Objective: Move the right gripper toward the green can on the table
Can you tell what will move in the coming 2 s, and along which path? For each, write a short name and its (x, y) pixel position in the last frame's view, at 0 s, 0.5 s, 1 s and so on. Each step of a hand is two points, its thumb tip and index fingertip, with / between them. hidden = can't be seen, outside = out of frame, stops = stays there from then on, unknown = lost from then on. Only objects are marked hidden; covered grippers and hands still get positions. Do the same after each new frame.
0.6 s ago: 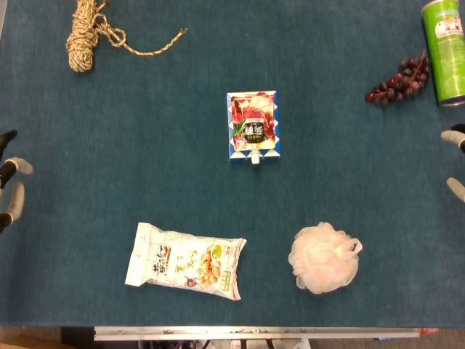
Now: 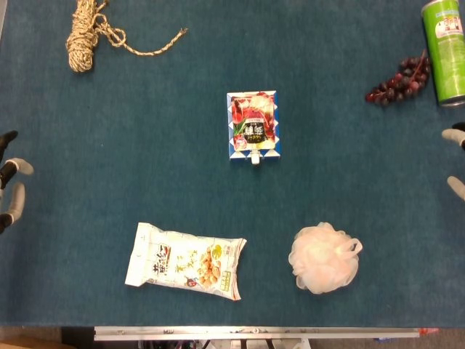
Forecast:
right robot hand: (448, 178)/(442, 133) (451, 167)/(446, 126) outside (464, 151)/(458, 104) (438, 175)/(408, 133)

